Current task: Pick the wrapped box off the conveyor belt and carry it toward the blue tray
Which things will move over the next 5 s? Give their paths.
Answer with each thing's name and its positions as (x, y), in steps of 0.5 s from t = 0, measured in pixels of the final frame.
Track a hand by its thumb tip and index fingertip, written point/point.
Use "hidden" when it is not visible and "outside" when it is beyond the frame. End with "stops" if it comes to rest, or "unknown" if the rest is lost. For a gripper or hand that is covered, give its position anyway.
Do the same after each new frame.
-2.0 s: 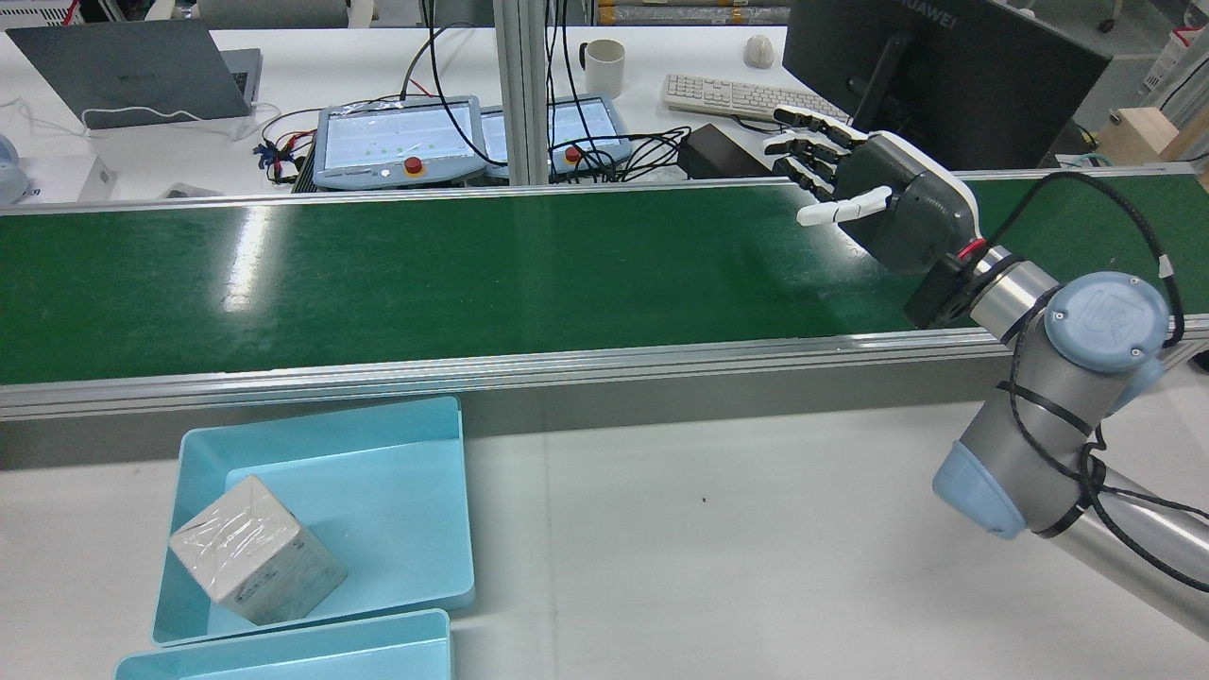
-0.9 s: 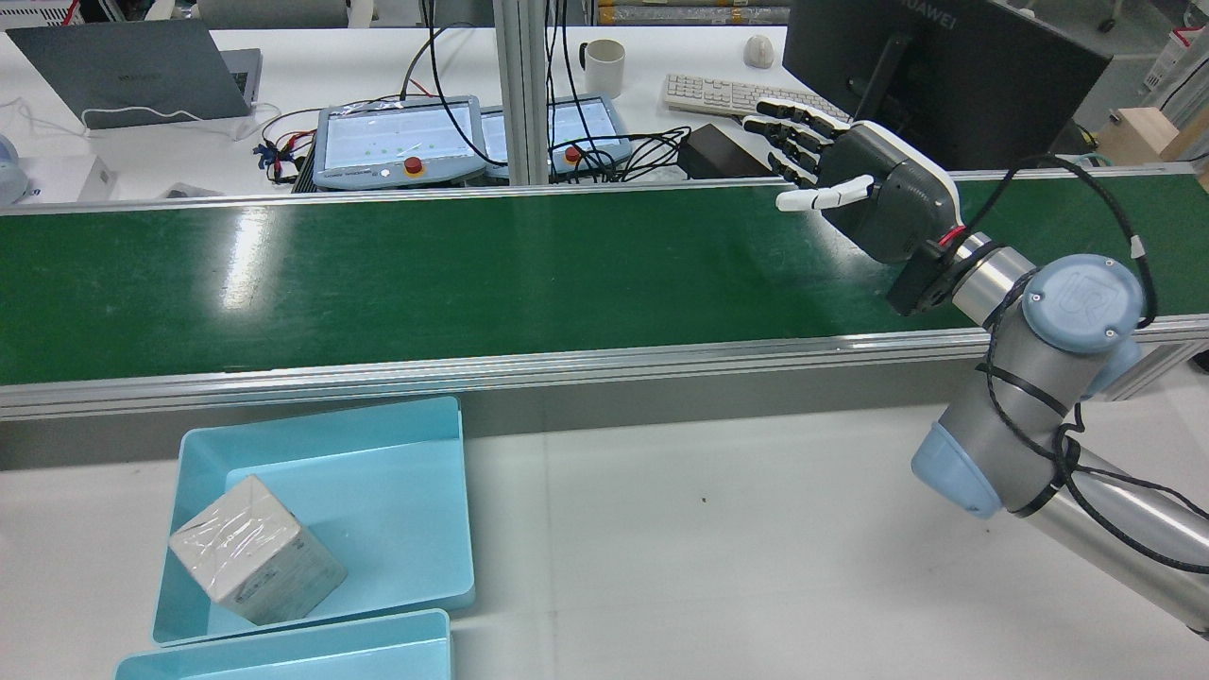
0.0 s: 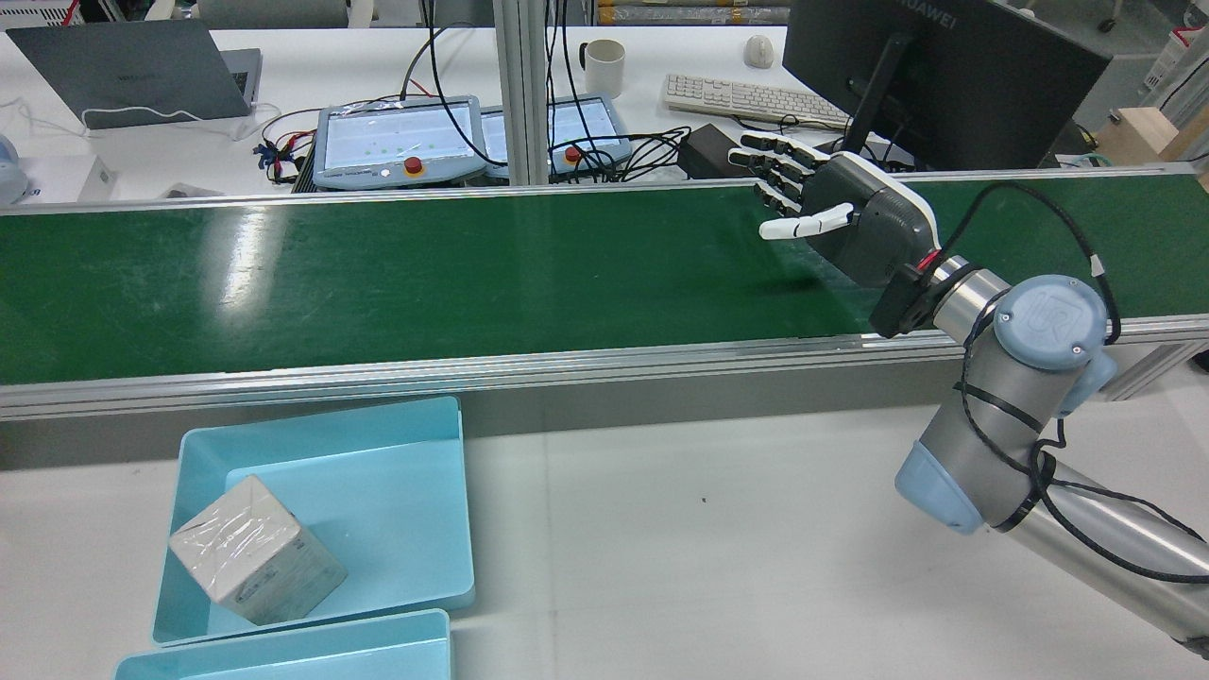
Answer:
tall plastic-wrapped white box: hidden (0, 268) (6, 273) (15, 266) (25, 257) (37, 247) (53, 241) (73, 237) (97, 236) (125, 235) (155, 233)
five-fingered robot hand: (761, 230)/(741, 138) (799, 199)/(778, 100) (814, 196)/(787, 100) (827, 184)/(801, 91) (840, 169)/(817, 76) (827, 168)/(805, 80) (813, 183)/(790, 95) (832, 170)/(809, 83) (838, 171)/(819, 69) (769, 137)/(752, 46) (693, 157)/(679, 70)

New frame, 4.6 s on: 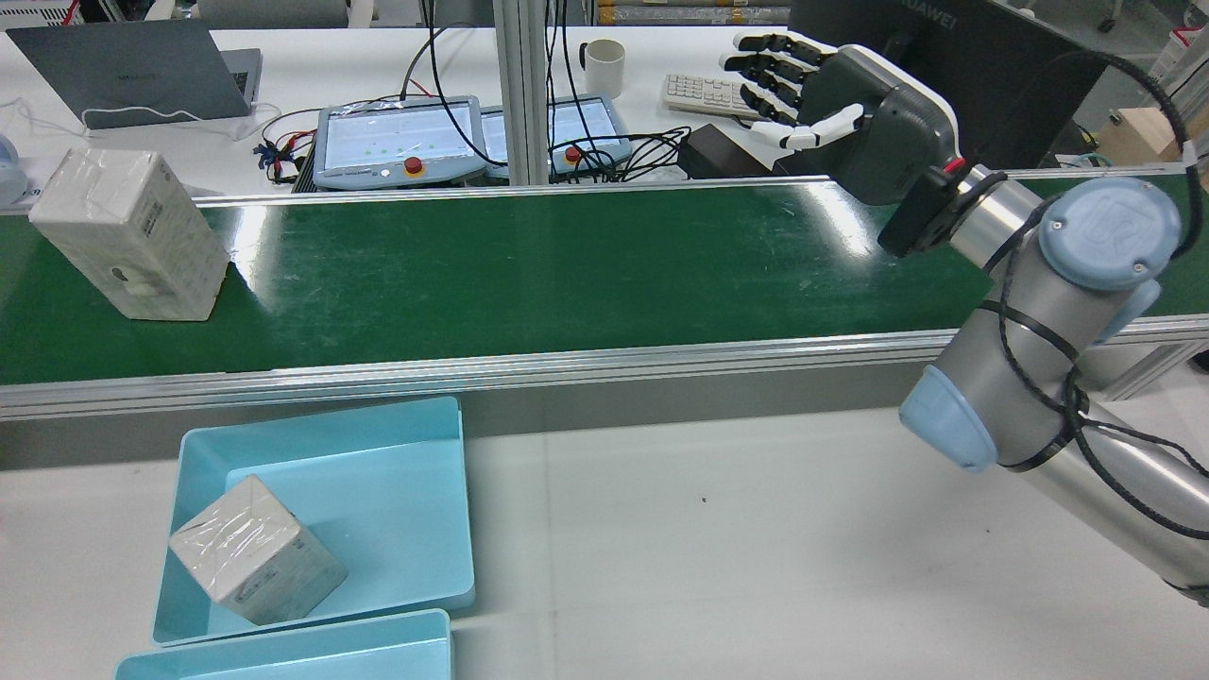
tall plastic-wrapped white box: (130, 234) (161, 233) (192, 231) (224, 229) (256, 227) (287, 227) (317, 226) (346, 224) (377, 223) (408, 221) (440, 221)
five-fingered robot hand: (752, 128)/(735, 42) (679, 165)/(666, 77) (605, 201)/(596, 112) (582, 210)/(577, 121) (587, 210)/(583, 117) (586, 217)/(580, 122) (587, 221)/(578, 128) (599, 224)/(594, 129) (593, 230)/(587, 132) (591, 238)/(582, 142) (587, 234)/(580, 145)

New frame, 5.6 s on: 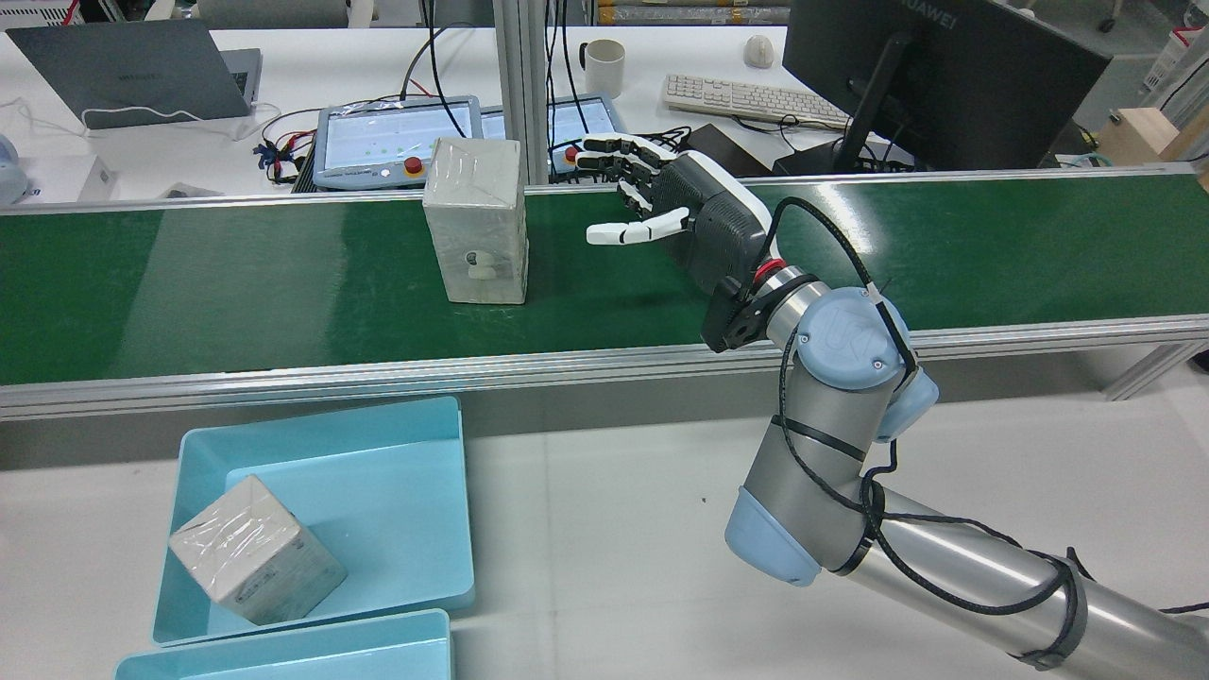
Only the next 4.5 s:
tall plastic-wrapped white box: (476, 219) (506, 218) (536, 216) (557, 214) (550, 215) (511, 256) (458, 323) (405, 391) (366, 442) (369, 489)
five-fingered robot hand: (587, 234)/(580, 144) (584, 239)/(576, 147) (581, 244)/(572, 151) (560, 241)/(558, 155) (538, 247)/(540, 160) (506, 300)/(500, 194) (463, 377)/(445, 248) (419, 455)/(391, 301) (363, 506)/(320, 342) (307, 482)/(278, 322)

